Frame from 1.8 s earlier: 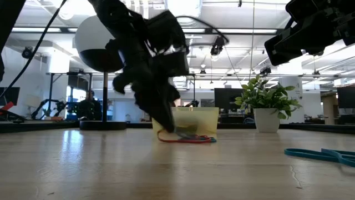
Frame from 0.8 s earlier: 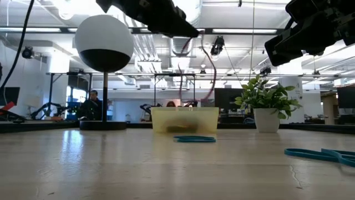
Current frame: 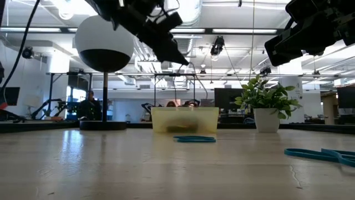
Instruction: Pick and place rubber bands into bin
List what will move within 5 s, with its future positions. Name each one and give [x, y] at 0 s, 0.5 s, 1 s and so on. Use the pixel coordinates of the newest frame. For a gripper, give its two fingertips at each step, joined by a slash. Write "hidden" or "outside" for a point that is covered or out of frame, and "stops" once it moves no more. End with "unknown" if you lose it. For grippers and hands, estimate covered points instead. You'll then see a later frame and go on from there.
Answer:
red rubber band: [190, 91] [183, 104] [183, 117] [183, 123] stops
teal rubber band: [195, 139] [195, 139] [195, 139] [195, 139] [195, 139] [195, 139] [195, 139] [195, 139] [195, 138] [198, 138] [199, 123]
robot's left gripper: [187, 63]/[187, 63] [181, 82]/[181, 82] [183, 85]/[184, 86] [182, 89]/[182, 88] [185, 107]/[182, 106] [181, 121]/[178, 120] [156, 108]/[153, 107] [130, 80]/[128, 78] [123, 72]/[120, 69] [125, 68]/[122, 65] [126, 67]/[123, 64]
robot's right gripper: [282, 47]/[276, 50] [282, 47]/[276, 50] [282, 47]/[276, 50] [282, 47]/[276, 50] [282, 47]/[276, 50] [276, 58]/[271, 60] [224, 95]/[219, 96] [202, 119]/[192, 119] [196, 138]/[188, 137] [203, 143]/[198, 142] [202, 140]/[202, 140]

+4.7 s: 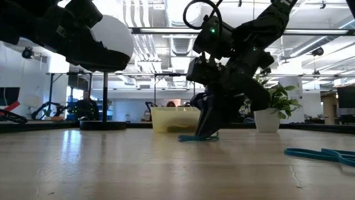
teal rubber band: [199, 138] [199, 113] [199, 87] [197, 69] [192, 77] [189, 91] [191, 112] [194, 126] stops
robot's right gripper: [203, 143]/[201, 143] [200, 125]/[200, 125] [195, 63]/[195, 63] [196, 46]/[196, 46] [191, 55]/[191, 55] [185, 68]/[185, 68] [185, 74]/[185, 73] [190, 67]/[189, 68] [214, 40]/[208, 44] [263, 30]/[252, 37] [295, 43]/[280, 53]

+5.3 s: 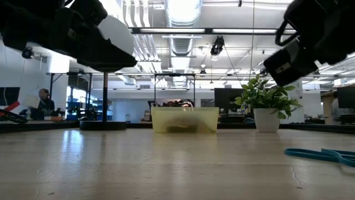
teal rubber band: [325, 156] [325, 156] [326, 152] [327, 151] [323, 142] [300, 99] [277, 57] [243, 42] [201, 46] [206, 56] [188, 86]
robot's right gripper: [313, 54]/[295, 64] [324, 106]/[301, 113] [329, 148]/[309, 150] [326, 166]/[308, 164] [328, 173]/[316, 170] [315, 147]/[315, 147] [273, 61]/[273, 61] [229, 3]/[229, 3] [205, 13]/[205, 13] [204, 30]/[204, 30] [188, 57]/[188, 57]

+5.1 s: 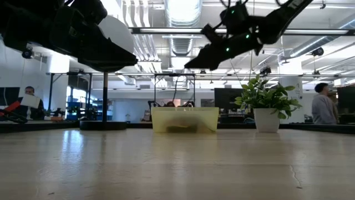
teal rubber band: [184, 93] [184, 113] [184, 124] stops
robot's left gripper: [138, 62]/[135, 59] [138, 63]/[135, 60] [144, 41]/[142, 38] [154, 30]/[155, 28] [153, 52]/[152, 48] [127, 59]/[126, 54] [121, 58]/[120, 55] [109, 51]/[106, 46] [100, 54]/[96, 49] [96, 57]/[93, 53] [93, 60]/[89, 55]
robot's right gripper: [185, 65]/[185, 65] [179, 73]/[179, 73] [200, 48]/[197, 50] [243, 22]/[239, 24] [266, 34]/[261, 39] [269, 38]/[263, 44] [271, 43]/[266, 48] [272, 43]/[266, 47] [272, 45]/[267, 49] [270, 47]/[266, 51] [276, 33]/[271, 38]

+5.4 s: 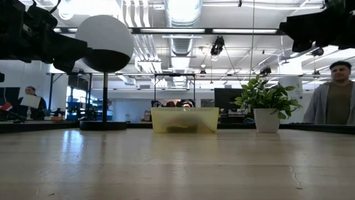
robot's left gripper: [92, 60]/[88, 56] [92, 60]/[88, 56] [93, 60]/[88, 56] [92, 58]/[87, 55] [92, 60]/[87, 57] [92, 63]/[87, 60] [93, 67]/[88, 65] [93, 72]/[88, 70] stops
robot's right gripper: [284, 23]/[278, 27] [287, 20]/[283, 23] [296, 37]/[288, 40] [301, 34]/[291, 37] [295, 43]/[287, 46] [289, 49]/[282, 51] [288, 53]/[281, 55] stops

